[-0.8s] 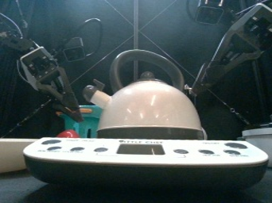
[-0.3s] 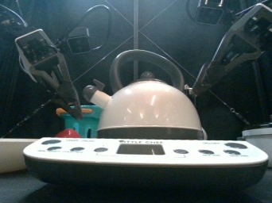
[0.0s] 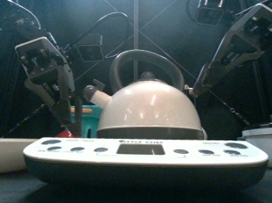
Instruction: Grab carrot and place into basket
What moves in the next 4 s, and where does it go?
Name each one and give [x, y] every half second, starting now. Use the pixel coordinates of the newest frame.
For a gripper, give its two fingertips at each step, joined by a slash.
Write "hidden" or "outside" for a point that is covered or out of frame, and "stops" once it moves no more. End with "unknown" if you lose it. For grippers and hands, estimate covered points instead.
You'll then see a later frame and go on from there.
white and dark toy cooktop: [145, 162] [145, 162] [145, 162] [149, 163] [152, 164] stops
left gripper: [74, 136]/[80, 137] [68, 147]/[82, 144] [68, 151]/[83, 147] [79, 133]/[91, 130] [90, 116]/[100, 113] [97, 109]/[106, 106] [102, 110]/[111, 107] [107, 111]/[115, 108] [108, 111]/[118, 107]
right gripper: [195, 96]/[191, 94] [195, 97]/[191, 95] [196, 99]/[192, 97] [196, 100]/[192, 97] [196, 100]/[192, 97] [196, 101]/[193, 98] [197, 102]/[193, 99] stops

